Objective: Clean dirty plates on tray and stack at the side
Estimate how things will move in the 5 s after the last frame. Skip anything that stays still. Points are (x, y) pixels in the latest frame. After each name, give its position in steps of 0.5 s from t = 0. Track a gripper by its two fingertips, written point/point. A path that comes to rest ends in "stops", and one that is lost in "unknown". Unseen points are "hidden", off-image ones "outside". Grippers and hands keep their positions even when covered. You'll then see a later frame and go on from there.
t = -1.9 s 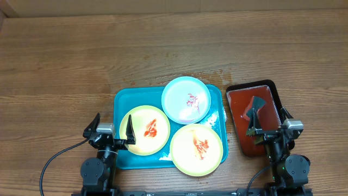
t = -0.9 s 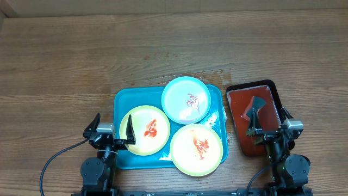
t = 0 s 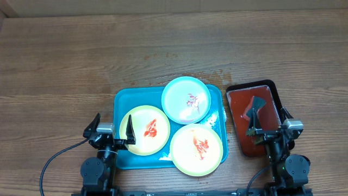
robot's right gripper: (253, 109)/(282, 109) (253, 109)/(282, 109) (253, 109)/(282, 109) (253, 109)/(282, 109) (253, 109)/(282, 109) (253, 109)/(282, 109) (251, 113)/(279, 114) (249, 104)/(277, 106) (237, 105)/(264, 108) (236, 118)/(262, 122) (232, 127)/(258, 132)

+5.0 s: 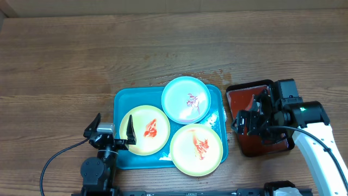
pink and dark green sponge: (254, 108) (254, 108) (254, 108) (254, 109) (254, 110) (254, 110) (254, 110) (256, 107) (264, 97) hidden hidden
robot's left gripper: (101, 115)/(129, 116) (103, 115)/(131, 116) (102, 92)/(130, 91) (105, 89)/(132, 86) (108, 91)/(135, 89) stops
robot's right gripper: (232, 127)/(258, 132) (232, 124)/(256, 129) (235, 122)/(260, 129) (243, 125)/(269, 137) (245, 108)/(267, 121) (253, 101)/(265, 109) (252, 106)/(259, 111) (255, 113)/(256, 113) (271, 91)/(271, 91) (269, 94)/(269, 94) (278, 93)/(278, 93)

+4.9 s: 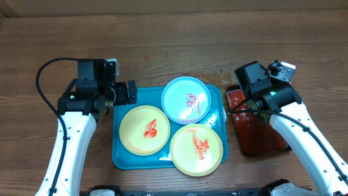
pink and dark green sponge: hidden (283, 81) (283, 81) (283, 81) (283, 81) (283, 81) (283, 81) (283, 81) hidden (236, 112) (205, 117)
robot's left gripper: (108, 92)/(135, 90) (108, 92)/(135, 90) (108, 92)/(135, 90) (108, 92)/(135, 89) (109, 93)/(136, 90) (110, 93)/(136, 90) (114, 92)/(137, 90) (114, 93)/(136, 91) (121, 95)/(121, 95) (112, 100)/(124, 98) (120, 120)/(135, 119)
robot's right gripper: (278, 94)/(278, 94) (279, 91)/(279, 91) (279, 91)/(279, 91) (279, 91)/(279, 91) (279, 91)/(279, 91) (279, 91)/(279, 91) (279, 92)/(279, 92) (279, 92)/(279, 92) (252, 102)/(252, 102) (239, 110)/(239, 110) (207, 112)/(207, 112)

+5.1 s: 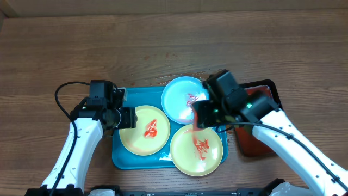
yellow plate: (145, 130) (145, 130) (148, 124) (151, 121) (151, 119) (151, 118) stops
light blue plate: (186, 100) (186, 100) (191, 97) (195, 96) (196, 95) stops
pink and dark green sponge: (198, 118) (192, 120) (177, 129) (162, 131) (156, 123) (159, 118) (153, 123) (150, 116) (164, 113) (161, 121) (152, 121)
robot's left gripper: (119, 120)/(135, 119) (119, 129)/(131, 127) (128, 124)/(128, 124) (128, 122)/(129, 122) stops
robot's right gripper: (200, 115)/(200, 115) (195, 119)/(195, 119) (193, 121)/(193, 121) (154, 138)/(154, 138) (155, 119)/(155, 119) (166, 112)/(166, 112) (153, 127)/(154, 127) (151, 112)/(151, 112) (172, 106)/(172, 106) (163, 118)/(163, 118) (144, 128)/(144, 128)

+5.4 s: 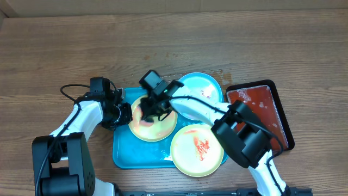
yellow plate: (153, 117) (153, 117) (153, 117) (153, 117) (153, 117) (153, 117) (147, 110) (142, 103) (147, 105) (146, 97) (144, 96)
pink and dark green sponge: (148, 113) (164, 107) (170, 113) (152, 130) (170, 103) (198, 95) (217, 86) (232, 78) (247, 73) stops
robot's left gripper: (130, 120)/(130, 120) (130, 120)/(130, 120) (130, 119)/(130, 119) (130, 119)/(130, 119) (130, 119)/(130, 119) (130, 120)/(130, 119) (122, 116)/(122, 116) (113, 109)/(113, 109) (122, 108)/(122, 108) (120, 95)/(120, 95) (121, 93)/(121, 93)
robot's right gripper: (150, 111)/(150, 111) (168, 107)/(168, 107) (169, 114)/(169, 114) (150, 131)/(150, 131) (168, 102)/(169, 101) (204, 92)/(204, 92) (223, 79)/(223, 79) (236, 71)/(236, 71) (250, 67)/(250, 67) (247, 68)/(247, 68) (247, 68)/(247, 68)

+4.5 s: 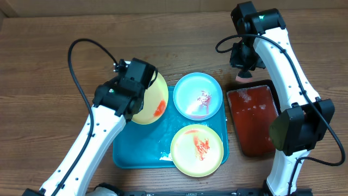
yellow plate: (146, 97) (144, 96) (143, 95) (149, 95) (149, 95) (149, 94) (148, 99) (133, 94) (77, 84) (75, 92) (73, 99)
robot's left gripper: (120, 95)/(120, 95) (121, 93)/(121, 93) (123, 86)/(123, 86) (139, 84)/(139, 84) (140, 84)/(140, 84) (140, 84)/(140, 84) (144, 92)/(144, 92) (104, 91)/(104, 91) (57, 101)/(57, 101) (68, 113)/(68, 113) (56, 120)/(56, 120)
robot's right gripper: (247, 68)/(247, 68) (247, 68)/(247, 68) (246, 68)/(246, 68) (246, 68)/(246, 68) (246, 68)/(246, 68) (246, 67)/(246, 68) (246, 68)/(246, 68) (243, 68)/(243, 68) (240, 70)/(240, 70) stops

